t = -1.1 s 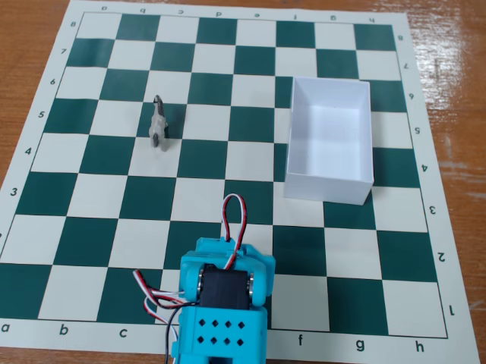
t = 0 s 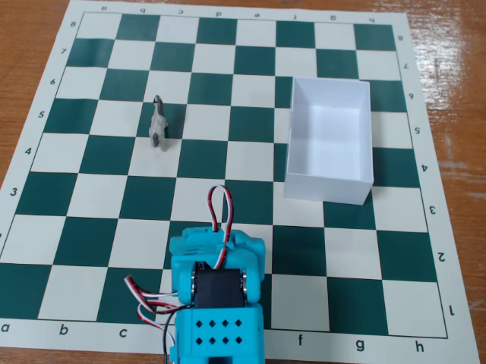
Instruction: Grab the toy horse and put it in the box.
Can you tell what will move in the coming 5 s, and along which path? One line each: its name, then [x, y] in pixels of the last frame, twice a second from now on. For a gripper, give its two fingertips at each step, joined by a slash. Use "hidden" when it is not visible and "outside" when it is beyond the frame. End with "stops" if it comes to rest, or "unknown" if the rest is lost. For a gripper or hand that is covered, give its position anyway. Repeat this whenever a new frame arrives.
grey toy horse: [158, 124] [158, 124] [158, 124] hidden hidden hidden hidden hidden [292, 99] hidden [330, 116]
gripper: outside [230, 329]/[178, 330] [222, 259]/[173, 260] [205, 221]/[157, 223] [198, 207]/[152, 210] [195, 198]/[151, 201] [196, 197]/[176, 199] [211, 191]/[208, 191] [259, 182]/[256, 182] [336, 139]/[334, 138] [336, 131]/[323, 126]

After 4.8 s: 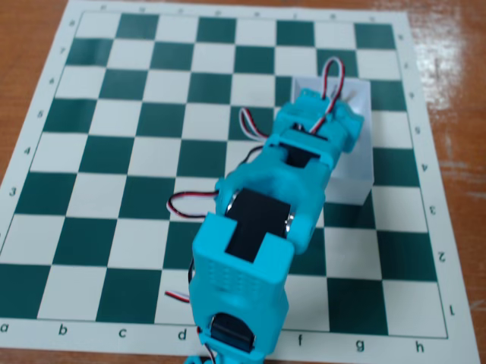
grey toy horse: [330, 116] hidden [312, 154] stops
gripper: [340, 129]/[338, 128] [333, 125]/[300, 113] [277, 192]/[239, 181] [241, 320]/[199, 313] outside outside stops

